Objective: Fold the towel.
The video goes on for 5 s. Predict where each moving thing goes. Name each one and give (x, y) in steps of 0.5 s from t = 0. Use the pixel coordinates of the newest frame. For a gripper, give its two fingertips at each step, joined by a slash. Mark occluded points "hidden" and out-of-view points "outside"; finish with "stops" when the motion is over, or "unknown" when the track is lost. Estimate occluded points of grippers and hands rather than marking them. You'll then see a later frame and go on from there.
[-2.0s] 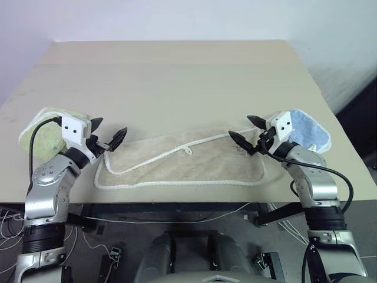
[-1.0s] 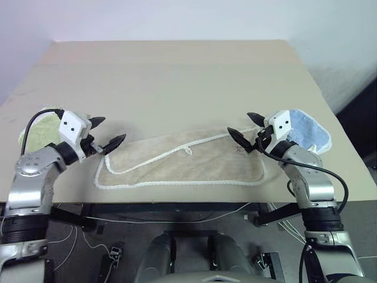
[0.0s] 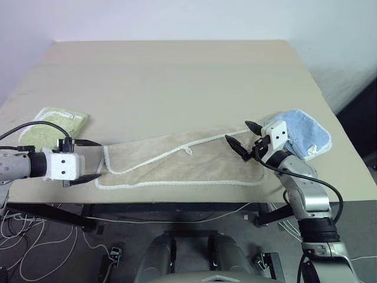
beige towel with white trim: (185, 160) (185, 160) (185, 160) (185, 160) (185, 160) (185, 160) (186, 160) (181, 146) (168, 71) (170, 114) (176, 146)
left gripper: (101, 145)/(101, 175) (113, 145)/(111, 172) (114, 145)/(113, 164) (114, 145)/(114, 155) (113, 143)/(115, 147) (114, 143)/(116, 147) (115, 143)/(117, 147) (107, 106)/(109, 109) (75, 62)/(78, 64) (83, 117)/(85, 119) (91, 162)/(93, 163)
right gripper: (245, 121)/(225, 135) (245, 121)/(225, 134) (247, 118)/(227, 133) (249, 115)/(229, 133) (254, 112)/(237, 133) (253, 114)/(244, 132) (251, 126)/(251, 129) (255, 101)/(254, 104) (274, 45)/(273, 50) (271, 100)/(270, 104) (271, 140)/(270, 144)

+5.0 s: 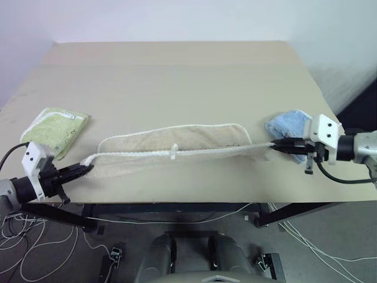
beige towel with white trim: (177, 149) (177, 144) (176, 143) (175, 143) (174, 143) (174, 143) (175, 143) (176, 143) (182, 142) (186, 141) (177, 141)
left gripper: (91, 165)/(94, 166) (95, 148)/(98, 150) (88, 141)/(97, 145) (77, 134)/(94, 142) (70, 128)/(94, 140) (115, 136)/(132, 154) (134, 141)/(148, 161) (137, 143)/(151, 162) (141, 145)/(153, 165) (142, 146)/(155, 166) (143, 149)/(158, 168)
right gripper: (271, 142)/(270, 147) (252, 117)/(252, 121) (253, 115)/(247, 122) (257, 113)/(245, 125) (258, 114)/(243, 129) (240, 140)/(245, 150) (242, 140)/(247, 156) (248, 138)/(250, 150) (254, 134)/(255, 138) (241, 123)/(242, 127) (201, 142)/(200, 145)

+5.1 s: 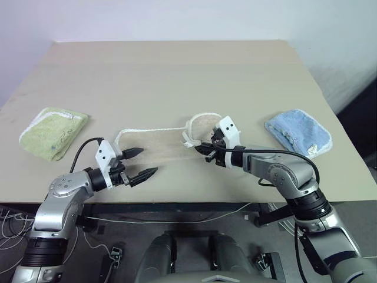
beige towel with white trim: (176, 141) (175, 141) (175, 141) (175, 141) (176, 141) (172, 140) (167, 137) (166, 133) (175, 138) stops
left gripper: (144, 149)/(158, 168) (139, 151)/(154, 164) (127, 156)/(143, 156) (120, 170)/(133, 161) (121, 153)/(127, 144) (115, 147)/(118, 142) (120, 132)/(121, 131) (147, 112)/(149, 114) (191, 141)/(194, 143) (181, 130)/(196, 140) (154, 124)/(163, 129)
right gripper: (196, 144)/(194, 147) (197, 138)/(192, 143) (204, 124)/(201, 129) (194, 135)/(191, 140) (197, 113)/(194, 119) (200, 114)/(196, 120) (206, 113)/(203, 119) (218, 109)/(214, 114) (226, 111)/(222, 116) (219, 113)/(216, 118) (188, 124)/(186, 127)

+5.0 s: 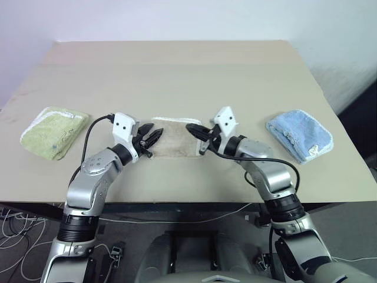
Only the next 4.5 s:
beige towel with white trim: (174, 138) (174, 139) (173, 139) (172, 139) (169, 138) (176, 134) (243, 112) (312, 112) (312, 126) (312, 125)
left gripper: (154, 124)/(163, 129) (152, 134)/(155, 135) (131, 125)/(134, 127) (127, 140)/(130, 141) (129, 142)/(132, 143) (133, 140)/(136, 141) (148, 139)/(151, 140) (167, 139)/(169, 141) (173, 141)/(176, 143) (174, 140)/(177, 142)
right gripper: (188, 124)/(186, 127) (193, 134)/(190, 137) (205, 126)/(203, 130) (190, 136)/(194, 141) (179, 135)/(183, 139) (189, 130)/(192, 133) (254, 109)/(256, 112) (323, 114)/(324, 117) (334, 127)/(334, 133) (359, 103)/(356, 115)

